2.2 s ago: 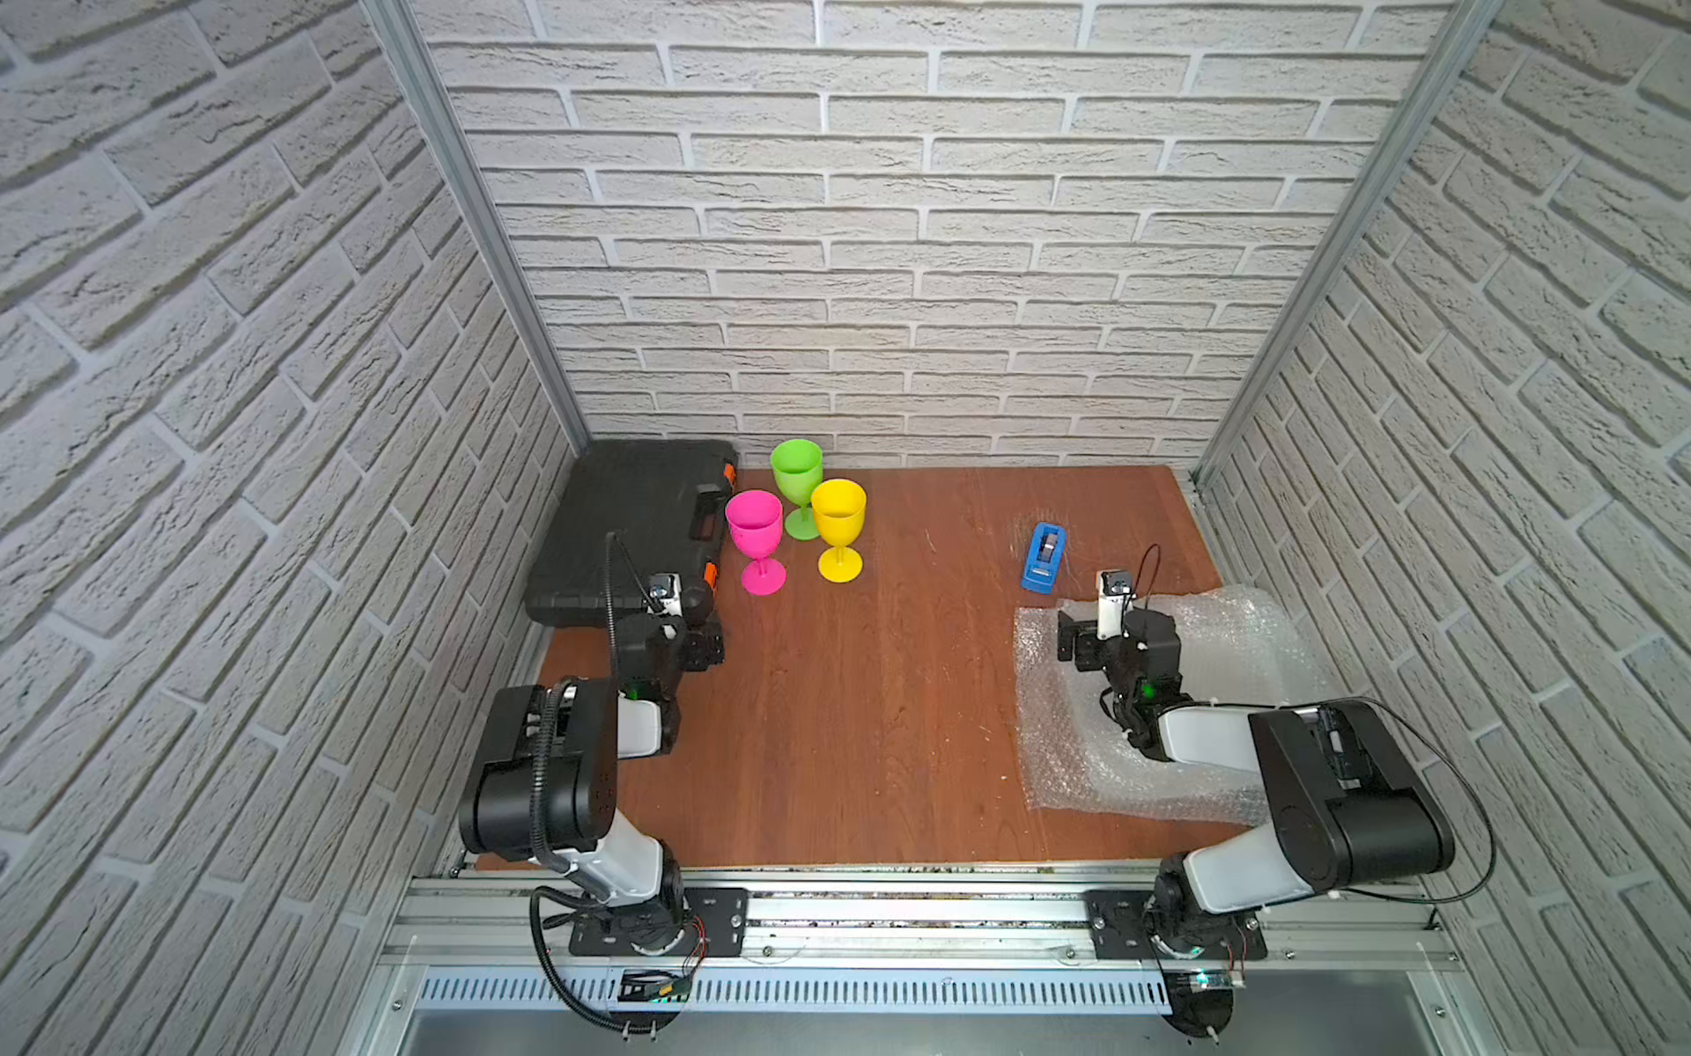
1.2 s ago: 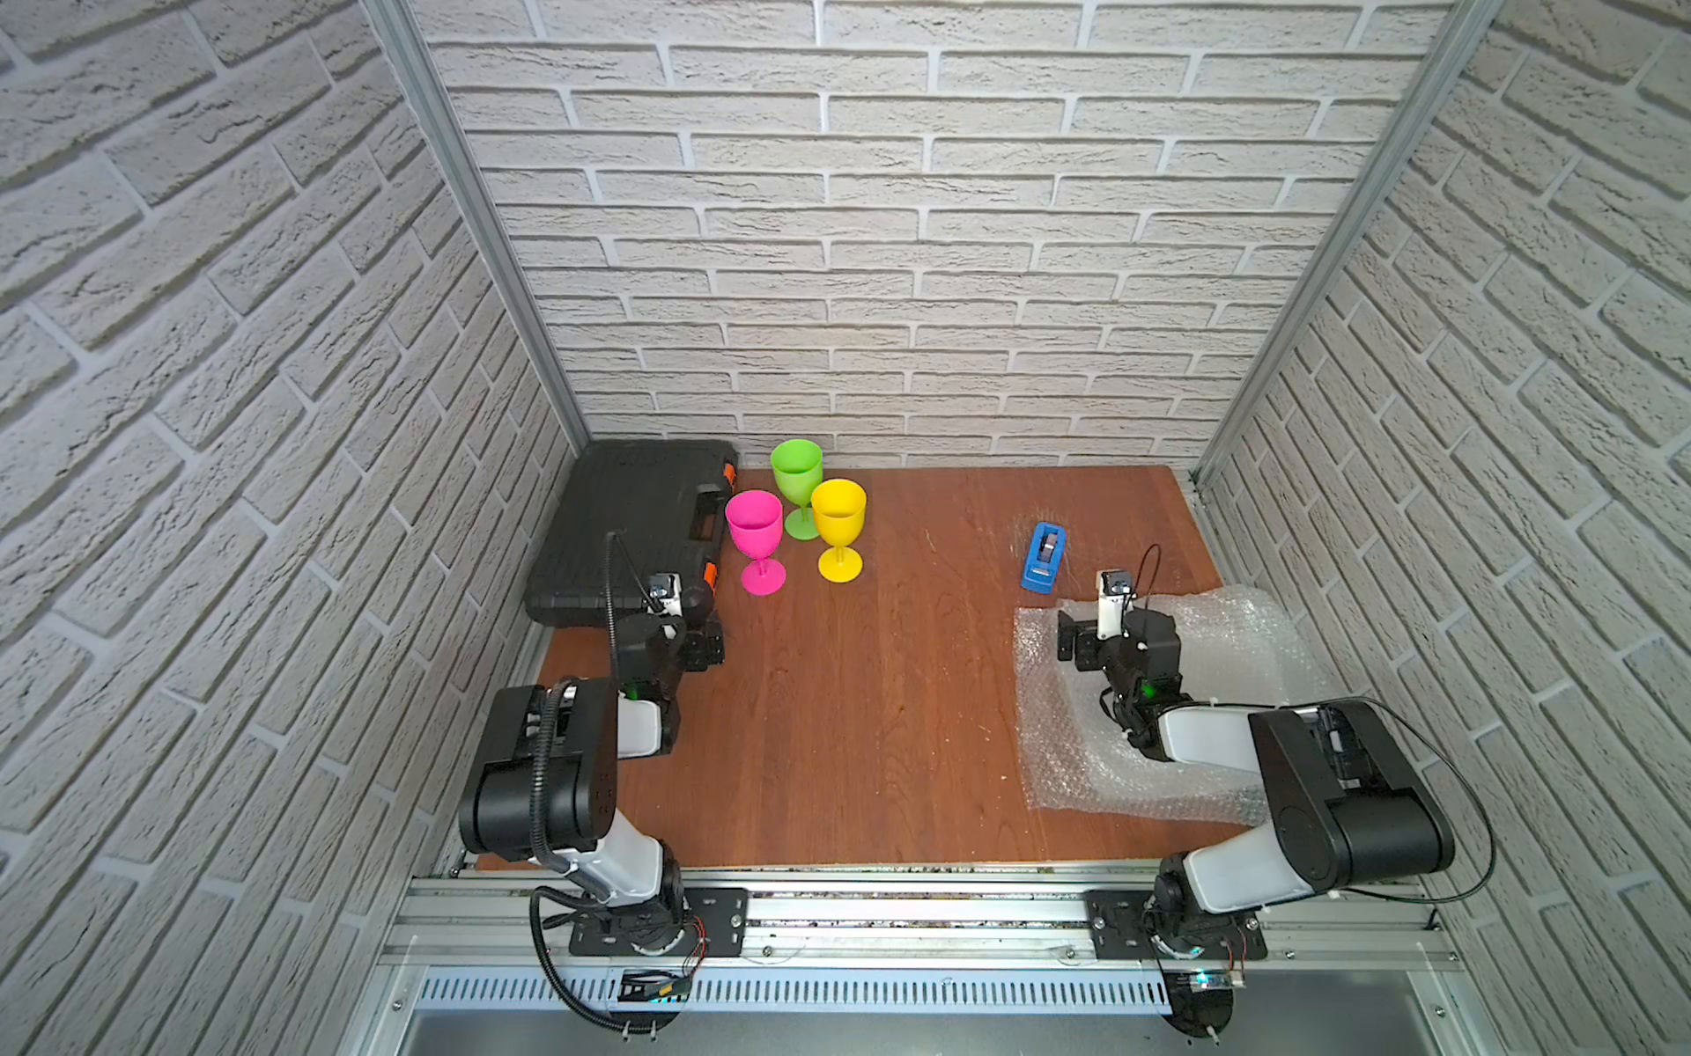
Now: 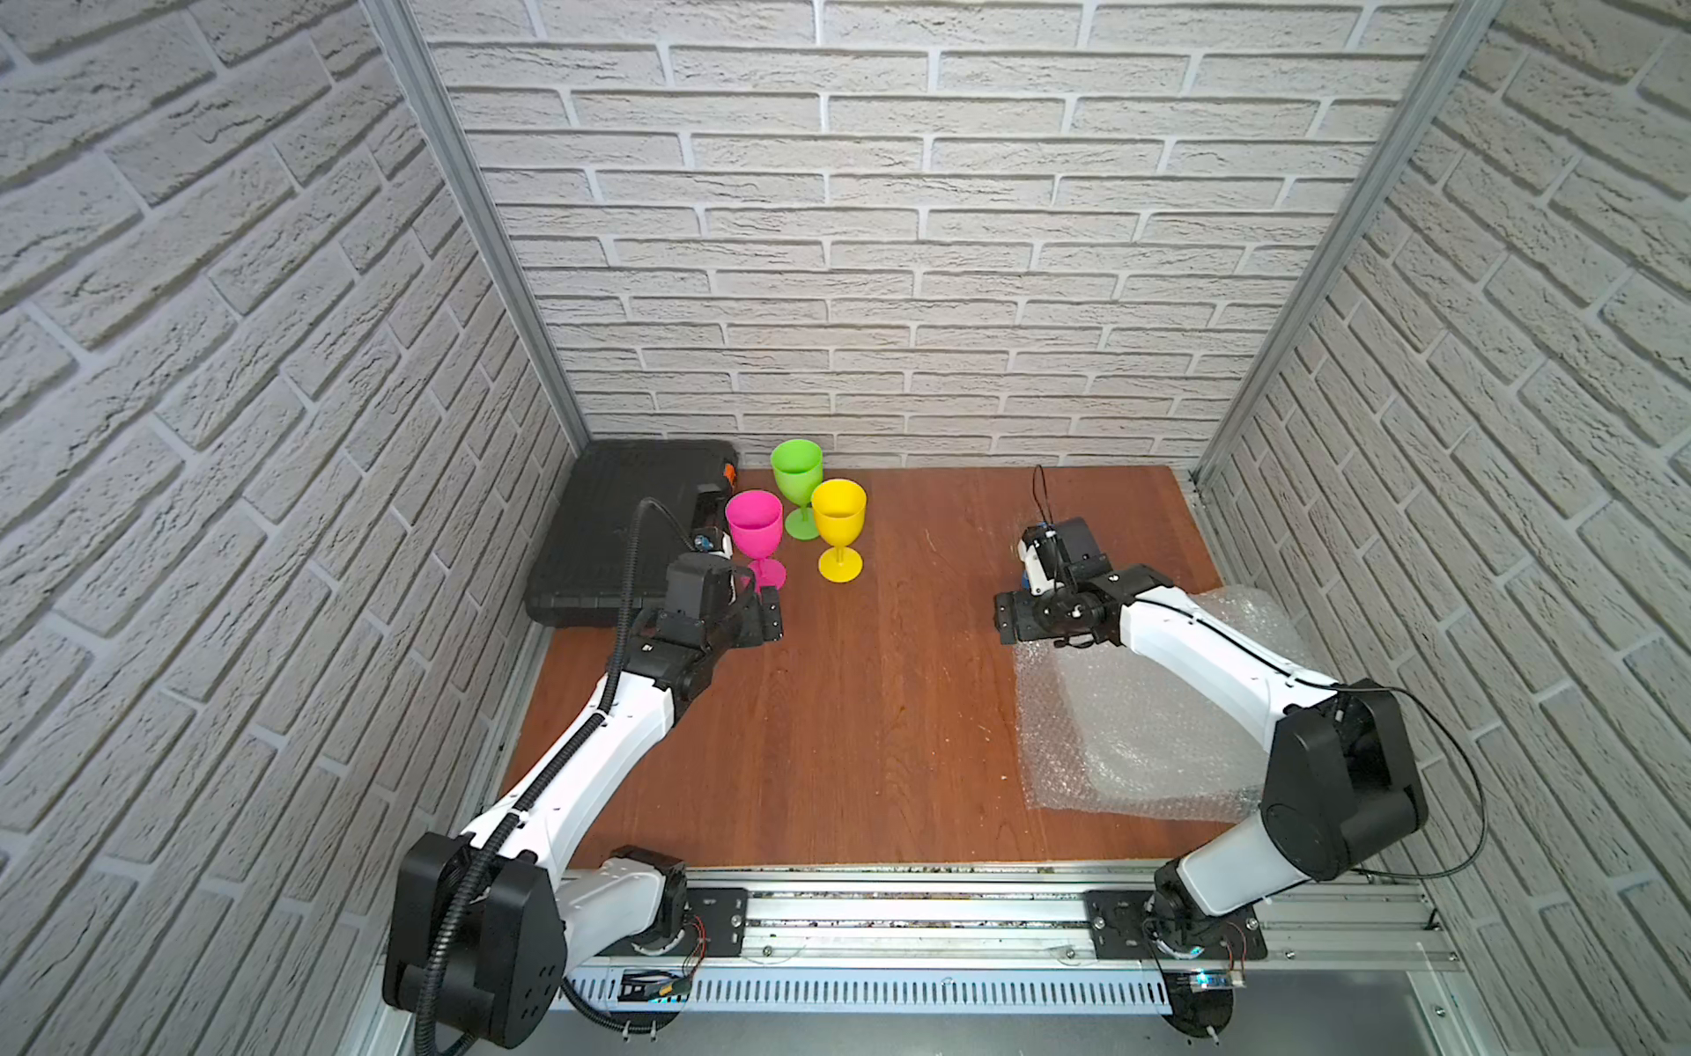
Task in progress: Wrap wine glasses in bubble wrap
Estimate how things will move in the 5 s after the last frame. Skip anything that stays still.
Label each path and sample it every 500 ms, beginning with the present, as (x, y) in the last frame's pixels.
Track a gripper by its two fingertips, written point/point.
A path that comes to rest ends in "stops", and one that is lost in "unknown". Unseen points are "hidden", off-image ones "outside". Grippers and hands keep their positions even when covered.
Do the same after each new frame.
clear bubble wrap sheet: (1171, 702) (1171, 702) (1171, 702) (1171, 702) (1171, 702) (1167, 704) (1110, 713) (962, 720) (890, 722) stops
robot's left gripper: (709, 605)/(773, 598) (721, 616)/(784, 607) (721, 621)/(784, 612) (720, 626)/(783, 618) (720, 630)/(783, 621) (718, 631)/(782, 623) (704, 624)/(770, 615) (672, 657)/(738, 638) (689, 686)/(747, 668) (690, 685)/(747, 666) (735, 727)/(773, 717)
robot's right gripper: (1000, 621)/(1057, 616) (1047, 664)/(1087, 660) (1095, 671)/(1097, 671) (1068, 662)/(1095, 662) (1063, 680)/(1086, 680) (1091, 663)/(1091, 663) (988, 655)/(989, 655) (806, 676)/(806, 676) (800, 647)/(831, 651) (887, 658)/(918, 657) (997, 669)/(1031, 676)

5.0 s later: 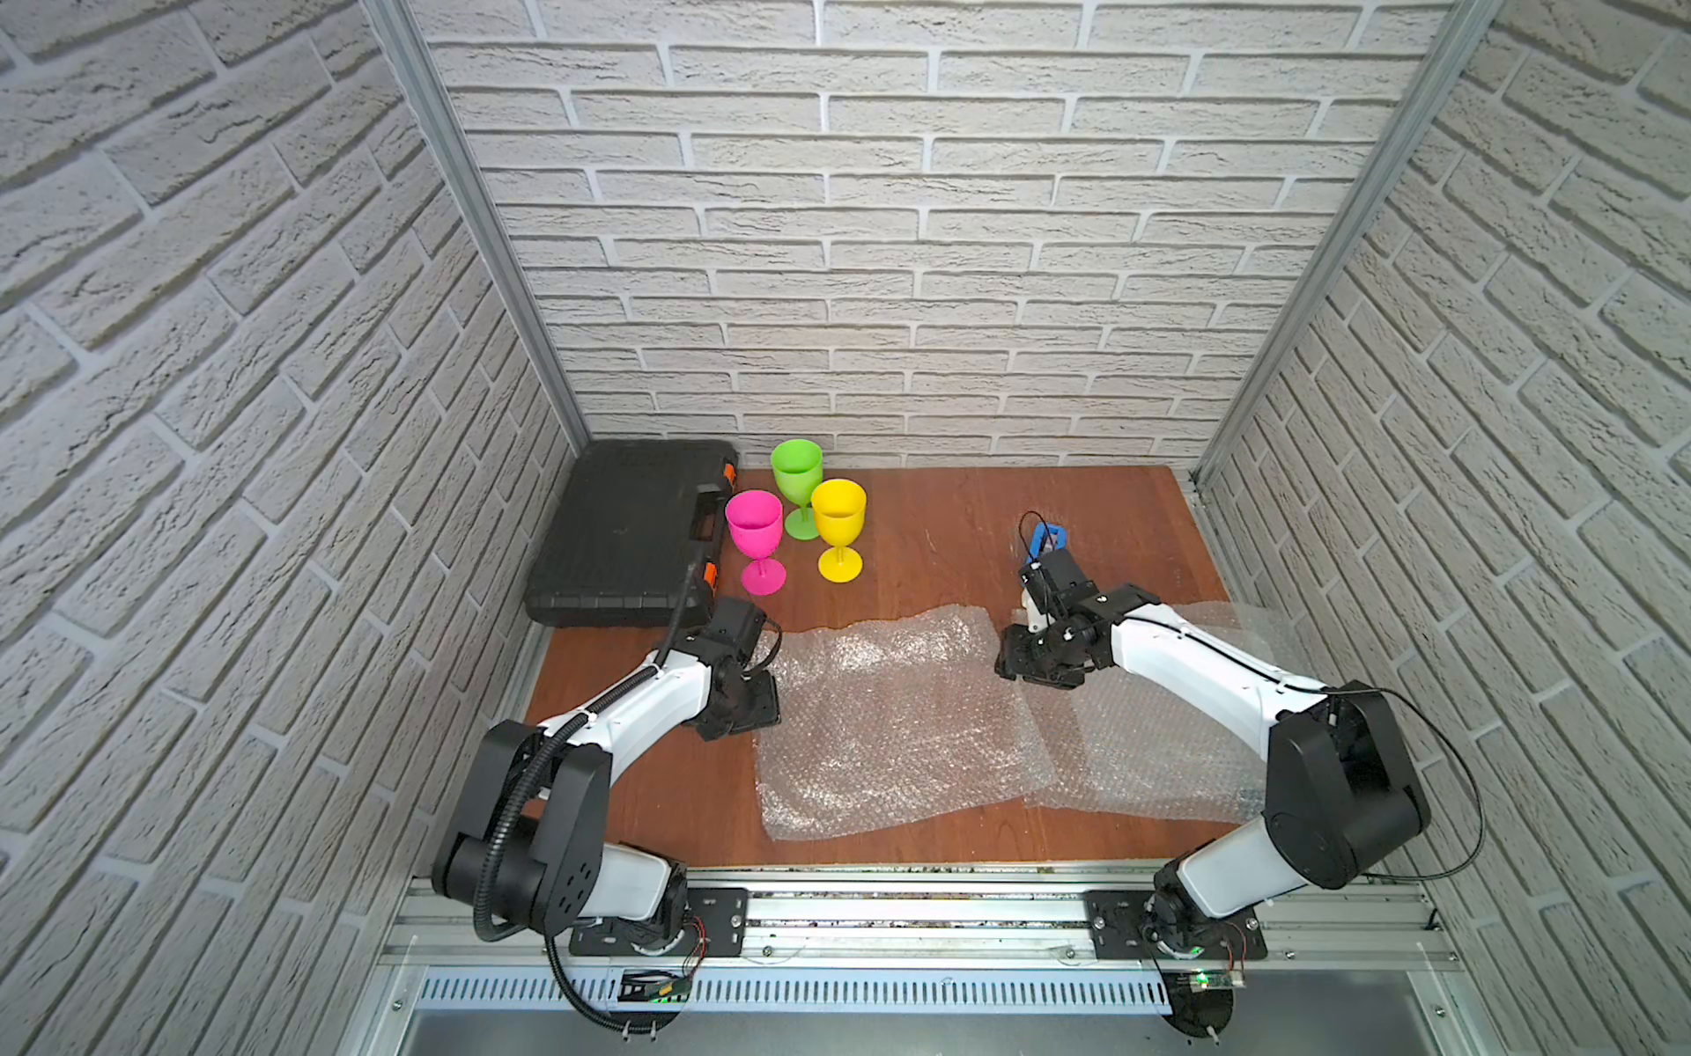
robot's left gripper: (735, 727)/(773, 717) (732, 708)/(733, 708) (736, 702)/(737, 702) (758, 703)/(759, 703) (762, 692)/(763, 692) (769, 693)/(770, 693) (732, 675)/(761, 671) (674, 638)/(743, 624) (646, 646)/(719, 633) stops
robot's right gripper: (997, 669)/(1031, 676) (978, 683)/(1011, 691) (993, 708)/(1042, 722) (1003, 679)/(1047, 688) (998, 705)/(1009, 706) (1026, 707)/(1026, 707) (1009, 678)/(1046, 678) (917, 601)/(965, 584) (850, 555)/(887, 524) (829, 538)/(863, 507) (819, 528)/(848, 498)

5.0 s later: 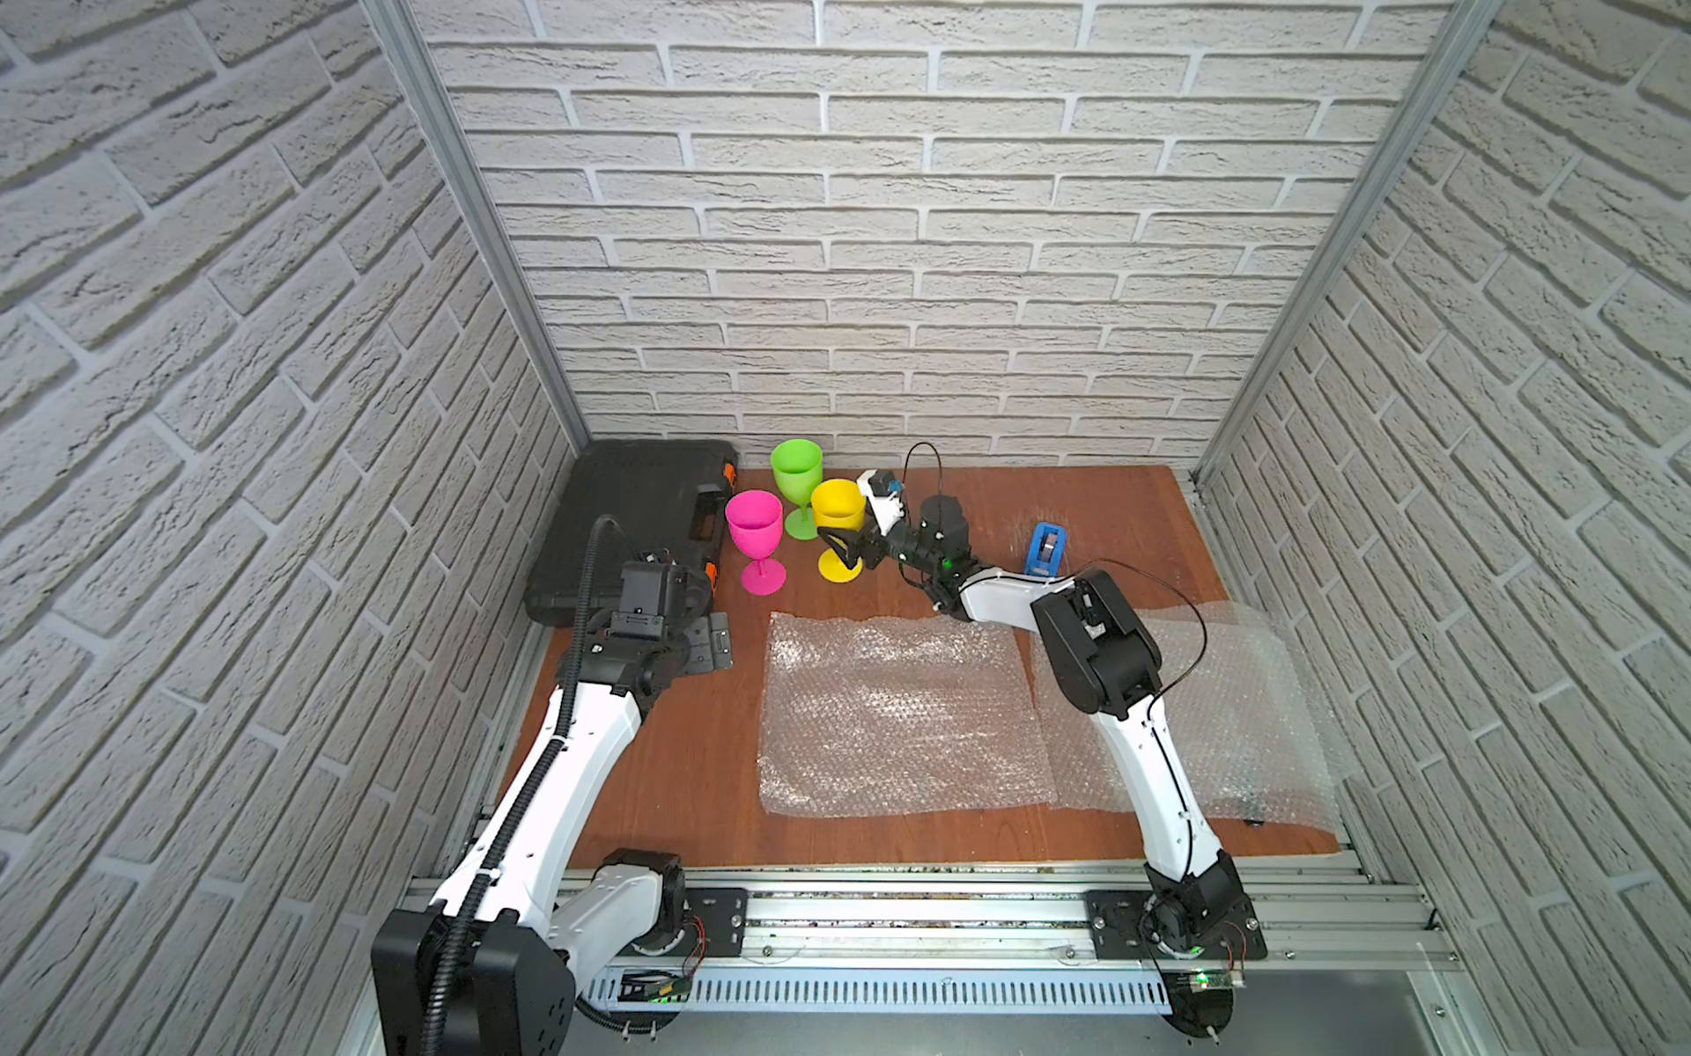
yellow plastic wine glass: (838, 525) (837, 529) (847, 531) (859, 551) (849, 651) (840, 699) (830, 711) (822, 720) (842, 716) (858, 717) (861, 719)
robot's left gripper: (644, 648)/(715, 637) (644, 648)/(715, 637) (664, 654)/(730, 642) (728, 708)/(776, 696) (760, 724)/(777, 719) (771, 722)/(772, 722) (770, 719)/(771, 719) (769, 707)/(770, 706) (794, 685)/(795, 685) (858, 677)/(859, 677) (892, 679)/(893, 679)
robot's right gripper: (819, 528)/(848, 498) (820, 528)/(845, 502) (833, 527)/(858, 499) (840, 537)/(869, 524) (829, 630)/(862, 640) (809, 685)/(846, 698) (797, 690)/(849, 706) (846, 651)/(887, 662) (892, 709)/(900, 712) (884, 706)/(888, 708) (904, 699)/(913, 703)

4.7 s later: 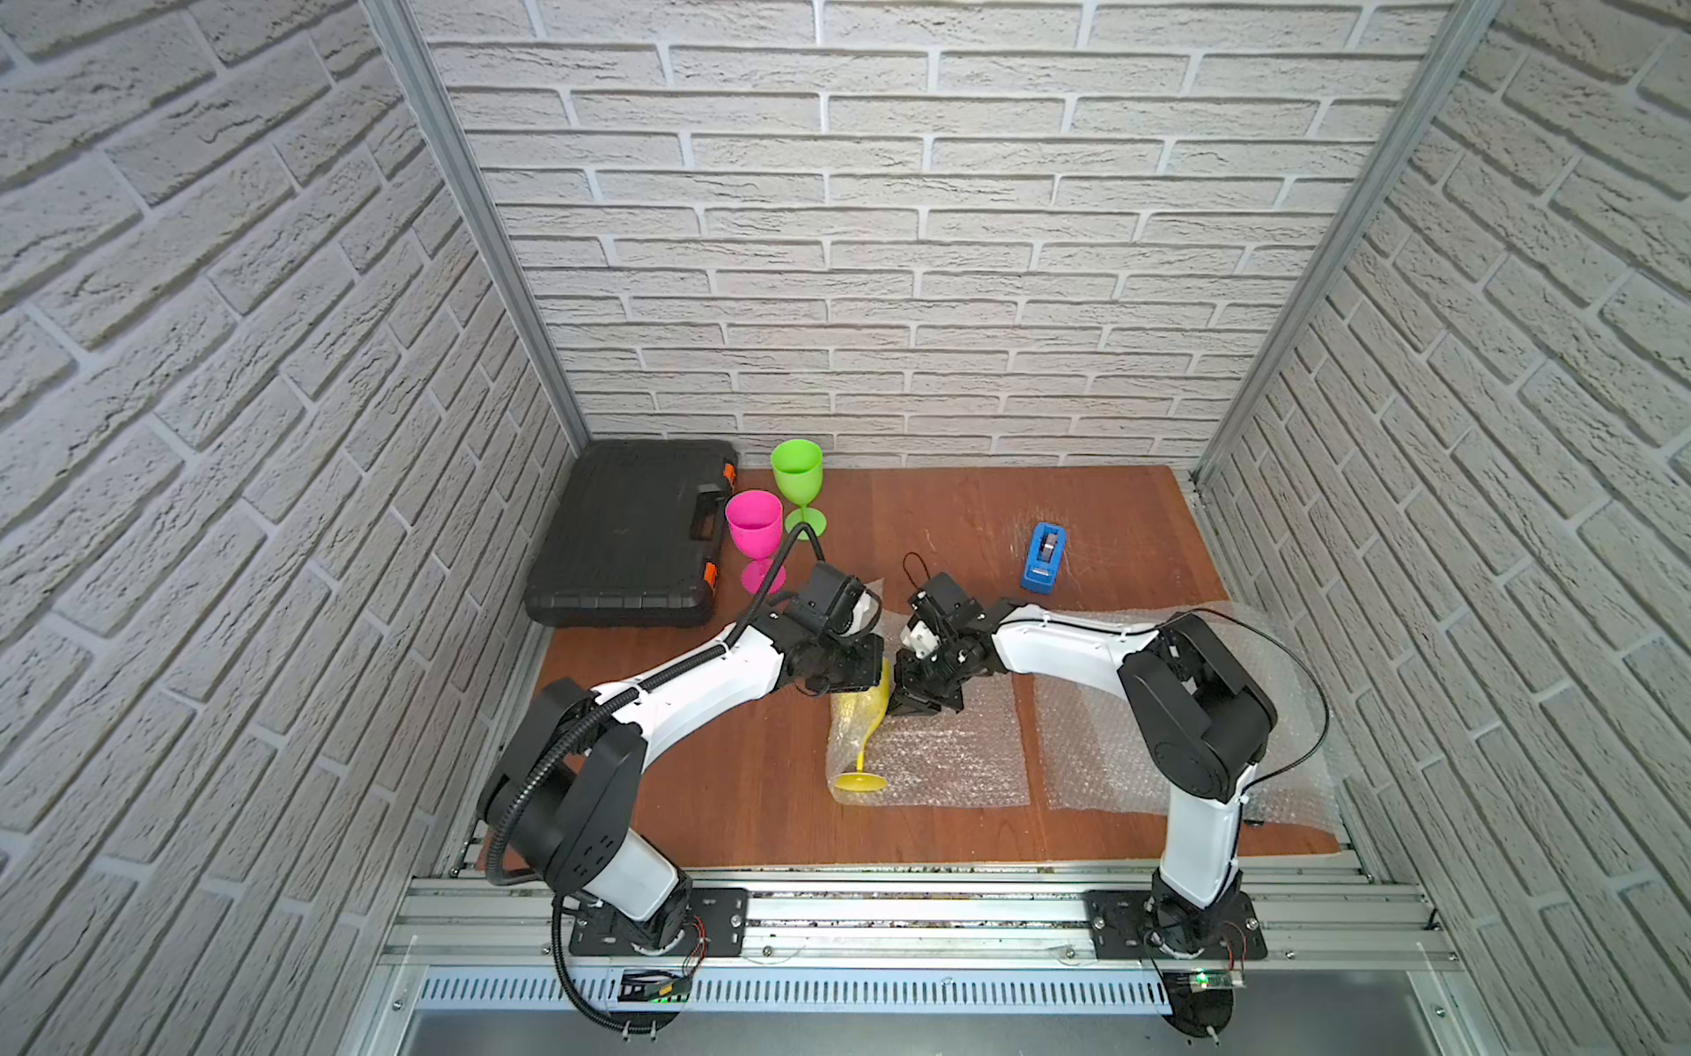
robot's left gripper: (880, 677)/(881, 677) (892, 679)/(893, 679) (898, 684)/(899, 684) (882, 673)/(909, 671) (859, 665)/(922, 670) (864, 684)/(923, 696) (866, 687)/(912, 687) (859, 691)/(892, 682) (851, 694)/(880, 682) (857, 688)/(894, 685) (863, 683)/(906, 687)
robot's right gripper: (887, 711)/(891, 712) (911, 667)/(927, 676) (889, 659)/(901, 667) (910, 673)/(910, 673) (931, 679)/(931, 679) (943, 685)/(943, 685) (943, 676)/(959, 683) (902, 725)/(910, 727) (887, 780)/(893, 780) (911, 773)/(917, 774) (912, 732)/(927, 738)

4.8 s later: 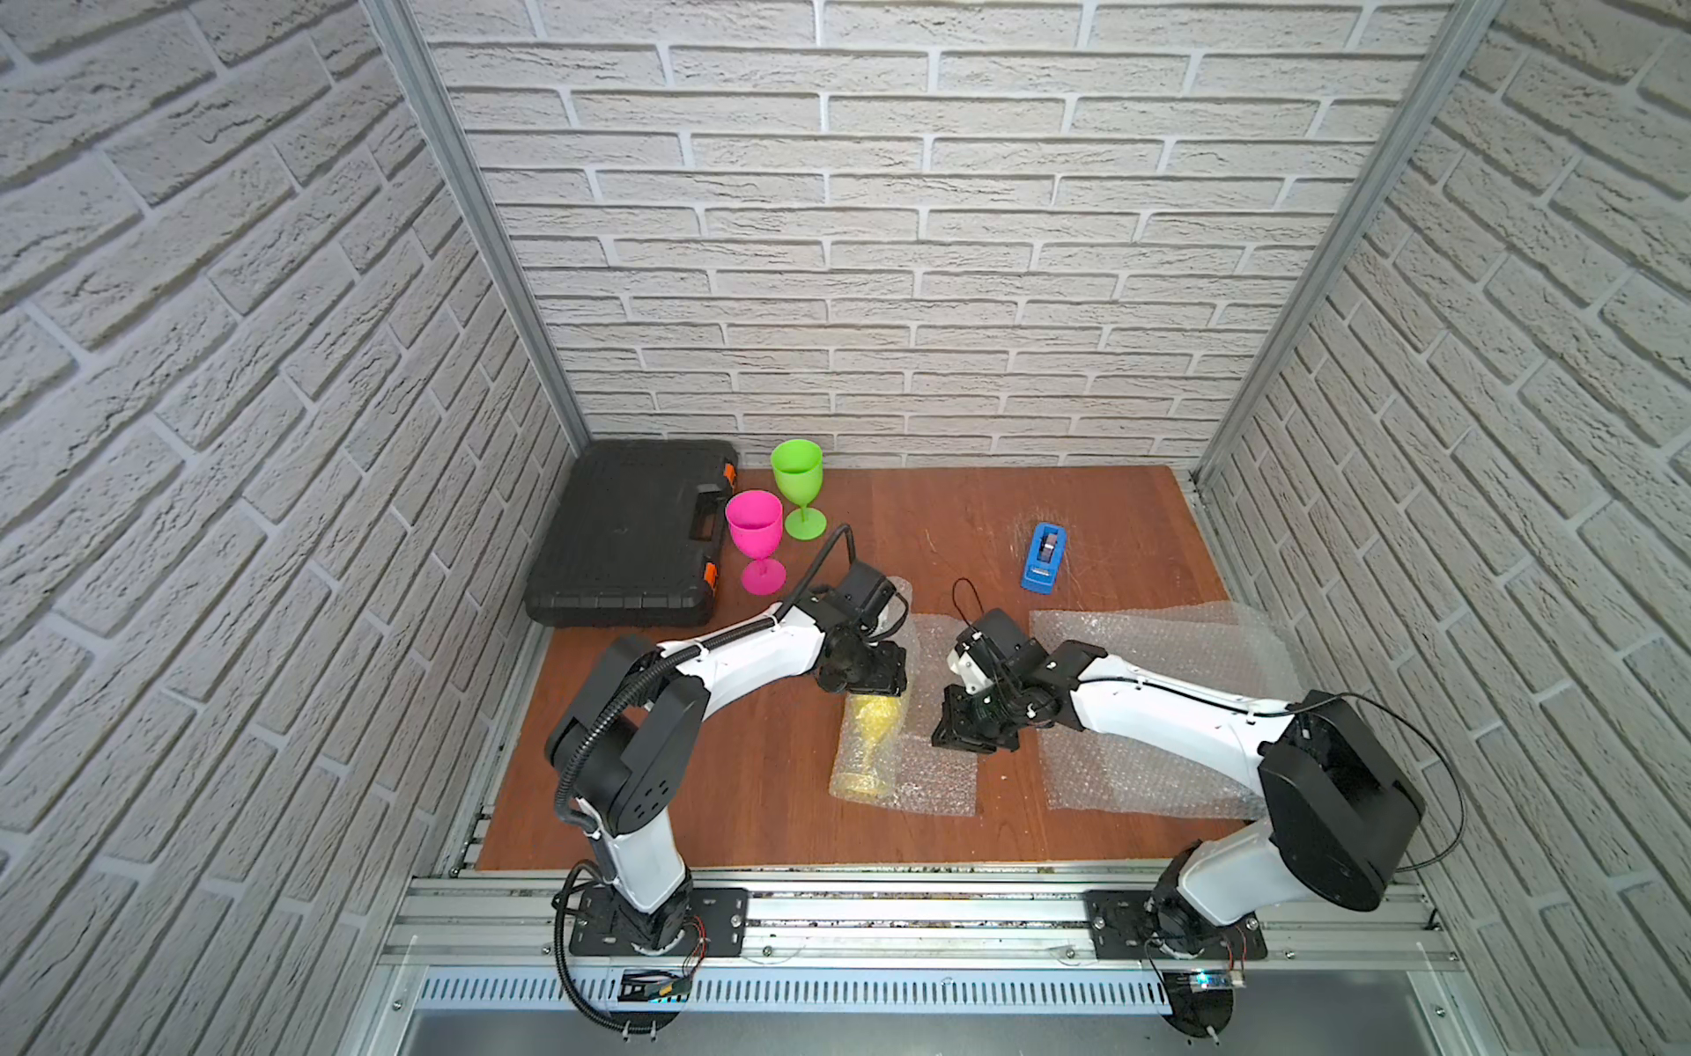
yellow plastic wine glass: (875, 726) (870, 726) (866, 726) (863, 725) (860, 724) (850, 727) (836, 731) stops
clear bubble wrap sheet: (909, 708) (906, 709) (902, 710) (900, 710) (897, 710) (889, 712) (877, 715) stops
robot's left gripper: (860, 684)/(901, 686) (863, 682)/(908, 688) (843, 682)/(905, 690) (837, 676)/(892, 677) (837, 677)/(895, 677) (825, 690)/(883, 696) (822, 697)/(869, 698) (809, 701)/(851, 695) (807, 697)/(850, 693) (817, 692)/(861, 693) (821, 692)/(864, 695)
robot's right gripper: (932, 742)/(940, 744) (899, 726)/(913, 732) (911, 732)/(912, 732) (914, 724)/(922, 728) (892, 692)/(904, 699) (908, 689)/(919, 695) (882, 692)/(890, 696) (845, 716)/(850, 718) (842, 783)/(846, 784) (879, 758)/(883, 760) (864, 674)/(868, 676)

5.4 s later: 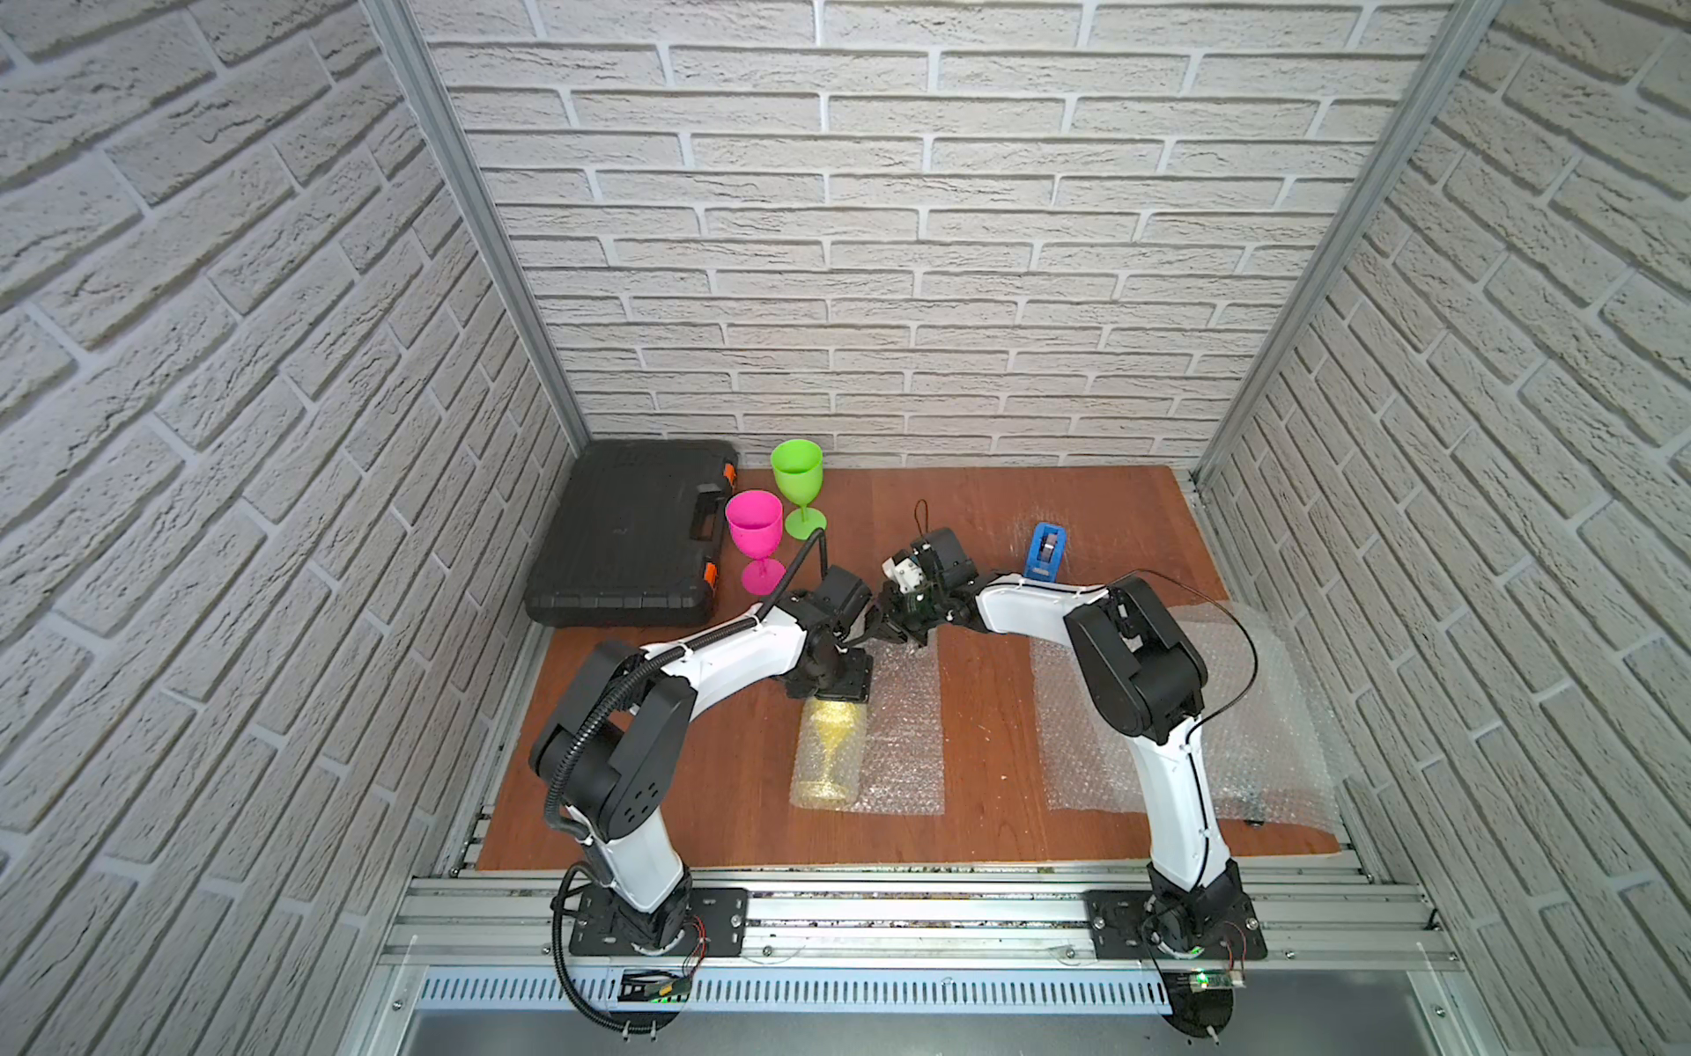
yellow plastic wine glass: (832, 731) (839, 729) (840, 729) (842, 728) (845, 726) (856, 724) stops
robot's left gripper: (821, 693)/(864, 695) (821, 692)/(866, 694) (822, 692)/(866, 695) (822, 692)/(866, 695) (810, 682)/(873, 683) (798, 674)/(859, 670) (831, 685)/(886, 678) stops
robot's right gripper: (857, 625)/(859, 627) (906, 631)/(914, 637) (860, 734)/(878, 742) (856, 732)/(862, 735) (866, 737)/(869, 738) (876, 742)/(878, 743) (889, 736)/(901, 742) (907, 722)/(943, 734) (886, 718)/(919, 742) (891, 702)/(916, 736) (868, 717)/(893, 746)

